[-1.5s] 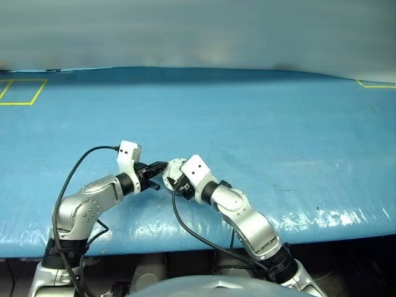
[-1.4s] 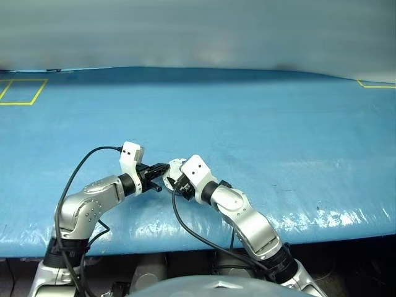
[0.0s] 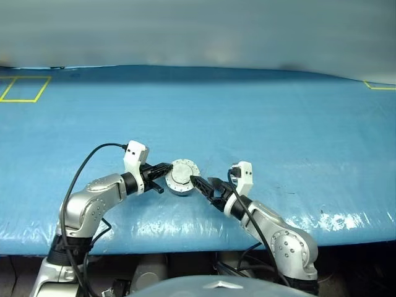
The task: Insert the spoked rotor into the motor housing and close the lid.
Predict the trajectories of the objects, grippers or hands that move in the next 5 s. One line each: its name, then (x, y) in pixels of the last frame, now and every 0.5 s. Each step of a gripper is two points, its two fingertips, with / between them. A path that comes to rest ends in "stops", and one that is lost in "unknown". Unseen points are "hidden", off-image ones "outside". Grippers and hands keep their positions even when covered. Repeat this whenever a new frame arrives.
round silver motor housing with lid: (183, 177) (182, 177) (181, 177) (179, 176) (180, 174) (184, 159) (180, 149) (170, 151) (160, 157) (147, 149) (148, 127)
left gripper: (173, 165)/(170, 170) (172, 164)/(170, 169) (171, 164)/(169, 169) (170, 163)/(168, 168) (158, 148)/(156, 154) (154, 146)/(153, 157) (156, 148)/(159, 164) (158, 147)/(162, 163) (160, 147)/(161, 163) (154, 138)/(153, 152) (154, 117)/(153, 130)
right gripper: (190, 176)/(207, 178) (187, 173)/(196, 184) (186, 173)/(190, 187) (187, 176)/(190, 187) (188, 175)/(191, 186) (192, 161)/(195, 172) (190, 150)/(192, 161) (180, 153)/(183, 164) (170, 160)/(173, 169) (181, 164)/(193, 165) (186, 170)/(208, 157)

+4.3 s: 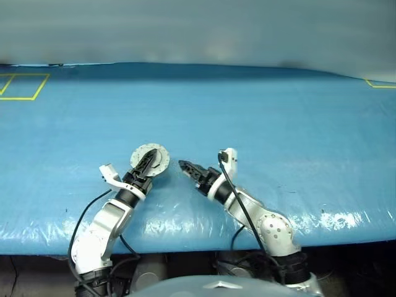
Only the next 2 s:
round silver motor housing with lid: (150, 160) (143, 132) (155, 119) (144, 125) (148, 128)
left gripper: (157, 148)/(155, 164) (149, 121)/(148, 135) (161, 111)/(160, 124) (149, 116)/(148, 129) (151, 157)/(134, 158)
right gripper: (178, 160)/(183, 170) (186, 170)/(208, 158) (186, 171)/(209, 154) (181, 175)/(204, 157) (186, 170)/(209, 156)

